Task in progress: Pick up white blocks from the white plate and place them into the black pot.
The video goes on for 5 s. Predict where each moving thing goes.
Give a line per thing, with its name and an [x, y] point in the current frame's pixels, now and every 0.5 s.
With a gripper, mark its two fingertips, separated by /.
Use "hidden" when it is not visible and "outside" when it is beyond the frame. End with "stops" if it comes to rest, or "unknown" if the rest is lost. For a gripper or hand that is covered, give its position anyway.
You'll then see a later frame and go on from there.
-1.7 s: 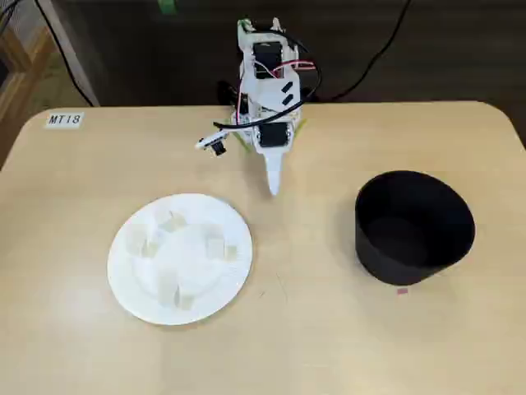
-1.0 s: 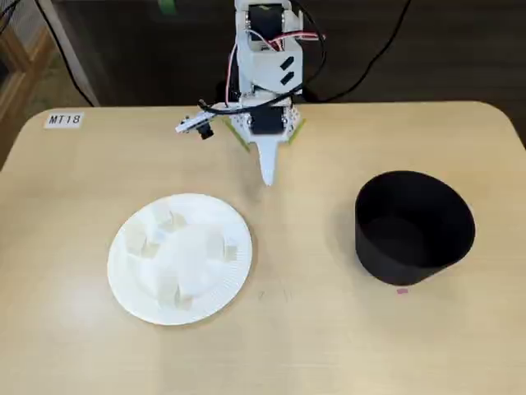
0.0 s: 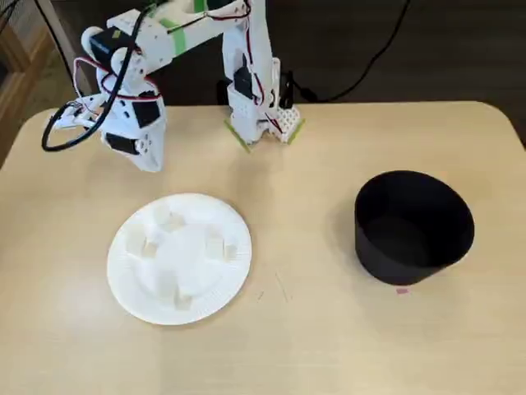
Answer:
white block: [136, 239] [136, 239] [136, 239] [136, 239] [129, 245] [121, 250] [113, 256] [274, 231] [414, 194] [407, 221] [407, 254]
white robot gripper: [155, 171]/[159, 169] [144, 204]/[154, 187] [133, 236]/[149, 204] [122, 268]/[145, 222] [115, 270]/[137, 230] [108, 272]/[129, 238] [101, 273]/[121, 245] [271, 244]/[272, 226] [419, 208]/[407, 197] [406, 224]/[396, 214] [381, 206]/[372, 200]

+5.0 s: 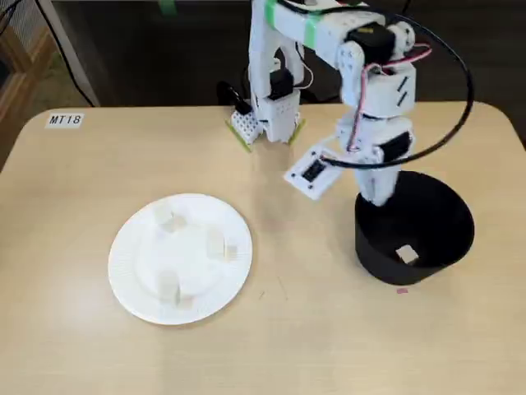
white block: [163, 213] [163, 213] [163, 213] [163, 213] [163, 213] [215, 196] [267, 178] [378, 170] [408, 187] hidden hidden
white robot gripper: [381, 206]/[372, 200] [271, 199]/[279, 190] [161, 193]/[185, 180] [141, 221]/[183, 193] [145, 228]/[177, 207] [206, 209]/[222, 189] [266, 190]/[268, 172] [393, 175]/[371, 170] [424, 194]/[399, 191] [429, 208]/[410, 202] [360, 210]/[350, 204]

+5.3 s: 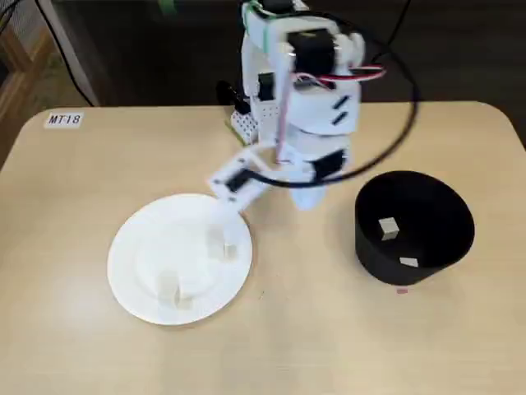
white block: [408, 265] [408, 265] [408, 265] [408, 265] [408, 265] [408, 265] [408, 265] [408, 265] [408, 265] [408, 265] [392, 259]
white block: [168, 289] [168, 289] [168, 289] [168, 289] [168, 289] [168, 289] [147, 286] [275, 196] [427, 175] [431, 205] [409, 224]
white robot gripper: [308, 209]/[303, 204] [166, 193]/[169, 189] [193, 248]/[200, 239] [180, 277]/[188, 255] [168, 306]/[177, 272] [165, 300]/[172, 278] [144, 300]/[154, 276] [280, 207]/[277, 187] [445, 177]/[417, 173] [452, 205]/[420, 205] [372, 203]/[358, 202]

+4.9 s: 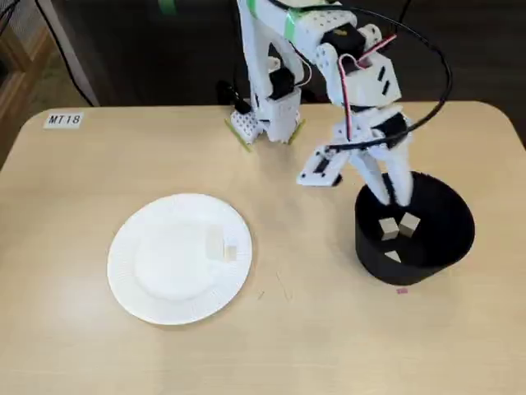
white block: [215, 245] [215, 245] [215, 245] [215, 245] [212, 249] [217, 253] [300, 197] [385, 186] [403, 180] [410, 203] [420, 234]
white robot gripper: [404, 205]/[386, 204] [243, 197]/[245, 193] [232, 227]/[234, 209] [220, 256]/[223, 226] [211, 260]/[214, 240] [220, 261]/[219, 242] [308, 197]/[293, 186] [397, 188]/[374, 182] [416, 181]/[392, 176] [391, 173]/[374, 168] [358, 165]/[350, 161]

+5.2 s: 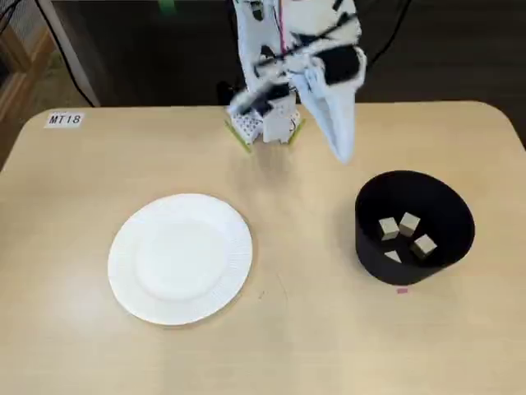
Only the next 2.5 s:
white robot gripper: [345, 162]/[341, 158] [272, 143]/[272, 139] [273, 186]/[273, 182] [270, 198]/[270, 194] stops

